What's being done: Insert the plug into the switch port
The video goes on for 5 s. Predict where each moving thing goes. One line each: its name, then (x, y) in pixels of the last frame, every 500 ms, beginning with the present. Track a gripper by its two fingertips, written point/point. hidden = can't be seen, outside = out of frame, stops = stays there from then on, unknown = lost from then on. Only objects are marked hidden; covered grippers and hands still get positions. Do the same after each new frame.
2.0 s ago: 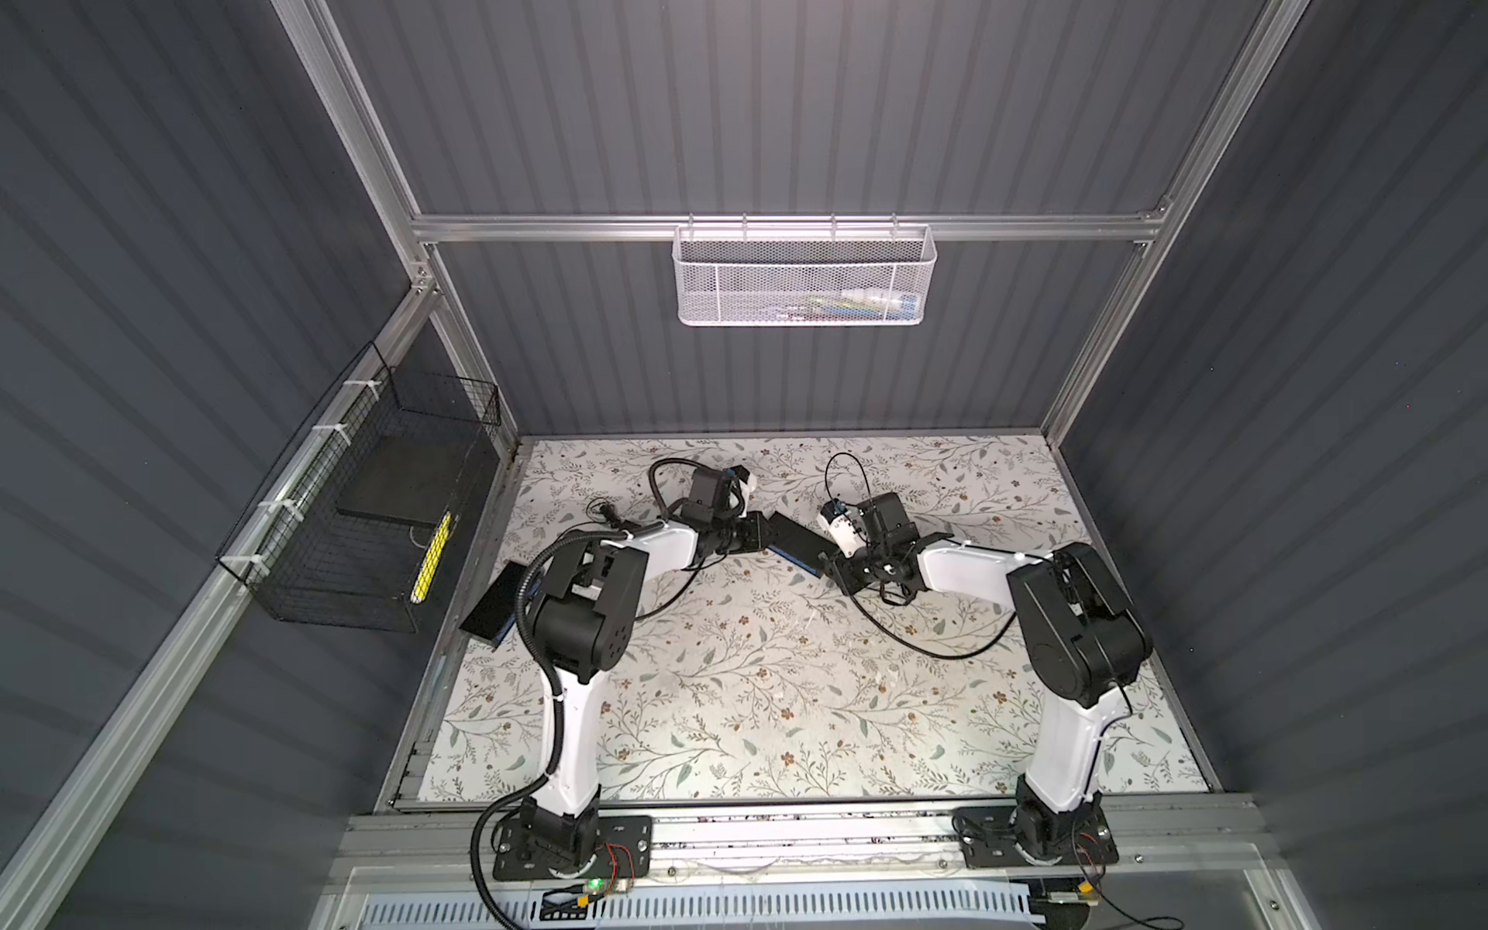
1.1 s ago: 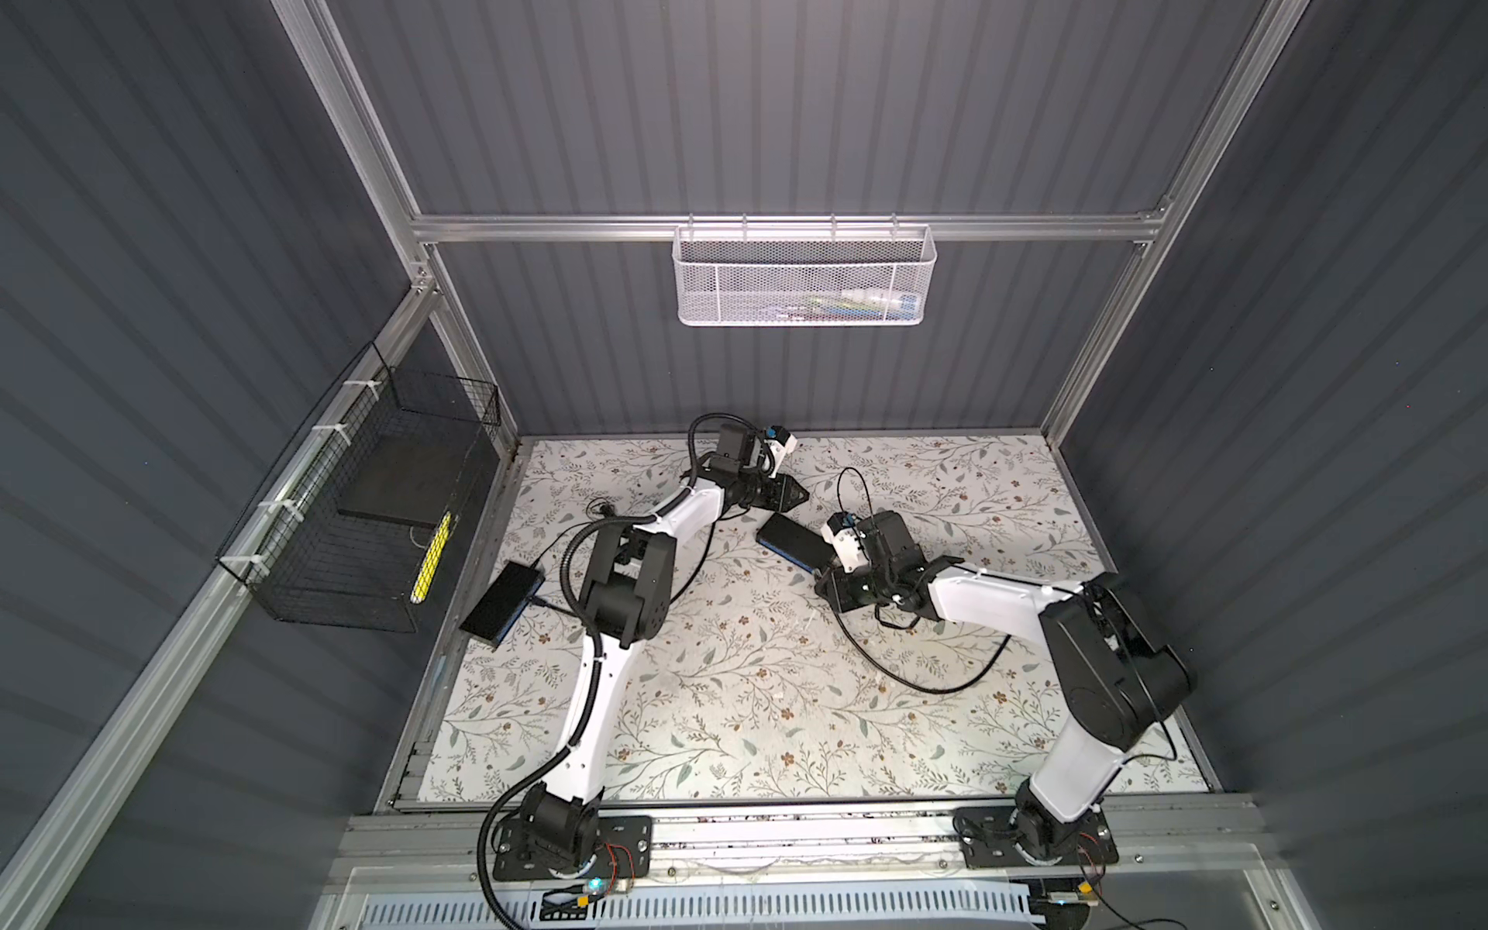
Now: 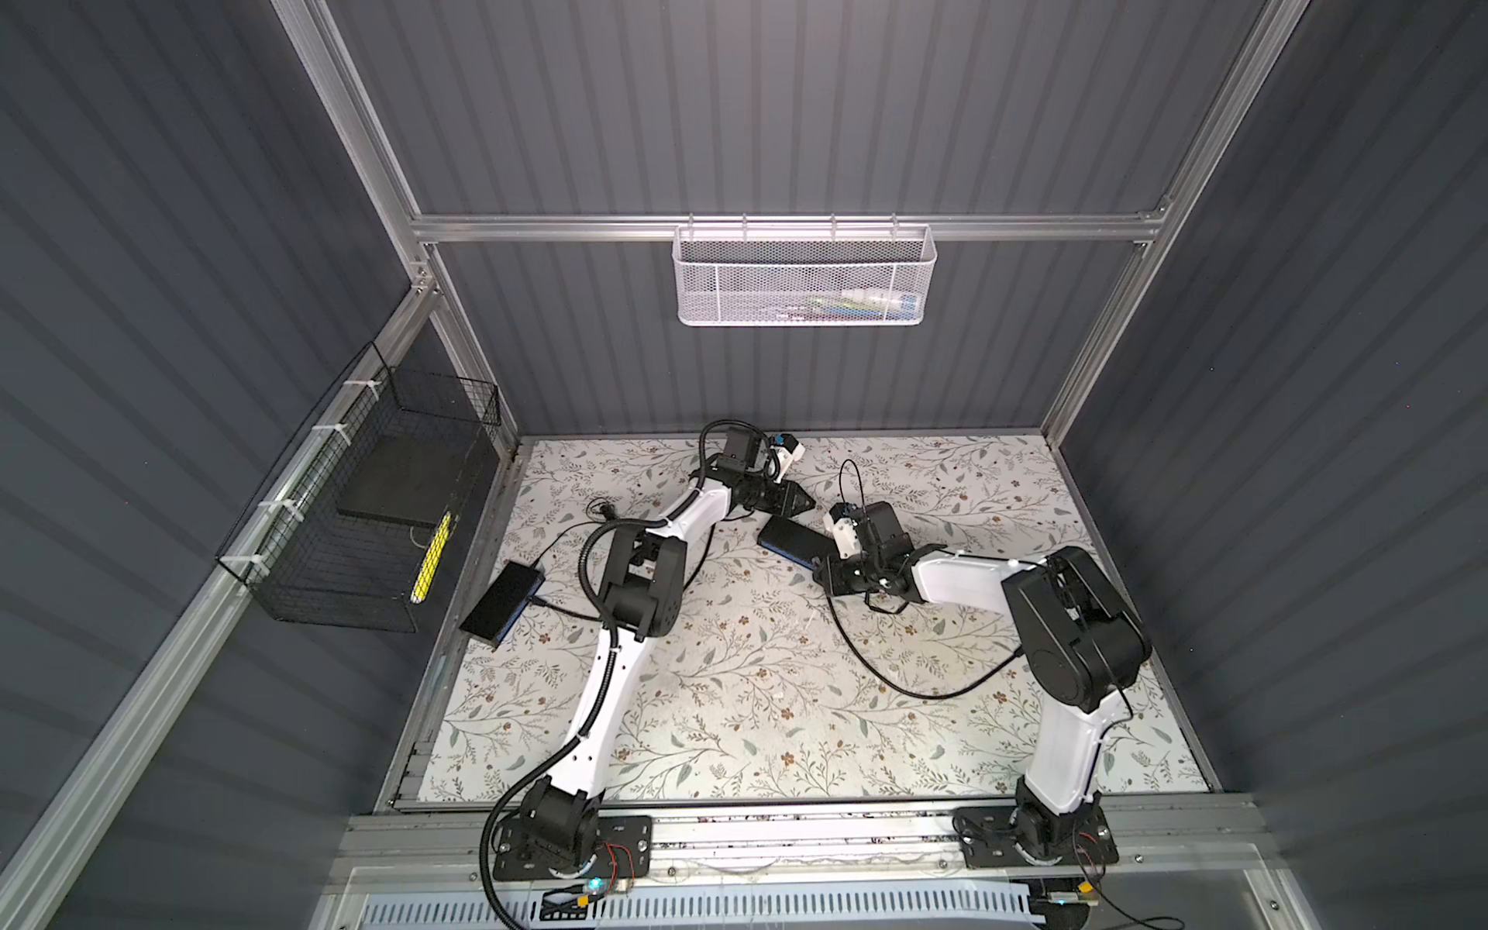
robot's left gripper: (807, 502)/(815, 504) (795, 521)/(803, 523) (783, 523)/(791, 524) (787, 523)/(795, 524) (787, 533)/(795, 534) stops

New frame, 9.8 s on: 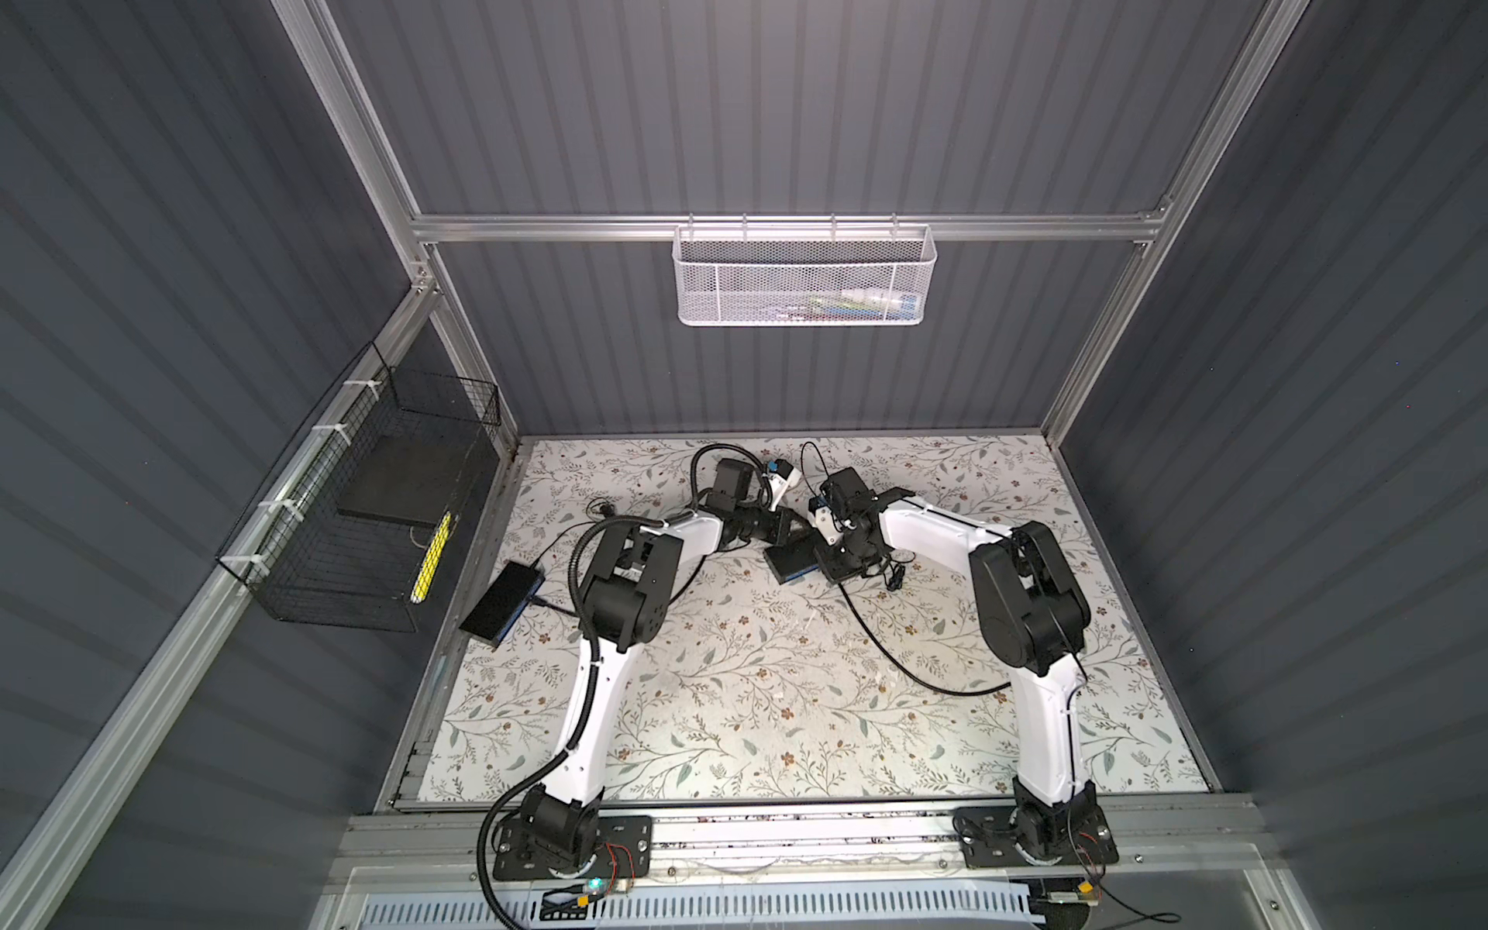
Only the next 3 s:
robot's left gripper: (814, 531)/(817, 531) (803, 528)/(811, 530) (764, 469)/(791, 476) (629, 457)/(683, 461) (569, 561)/(625, 550) (571, 576)/(626, 569) (586, 563)/(638, 563)
robot's right gripper: (826, 574)/(831, 571) (822, 554)/(838, 547) (871, 541)/(895, 534) (923, 511)/(971, 505) (971, 551)/(1030, 559) (982, 559)/(1040, 571) (976, 549)/(1032, 558)

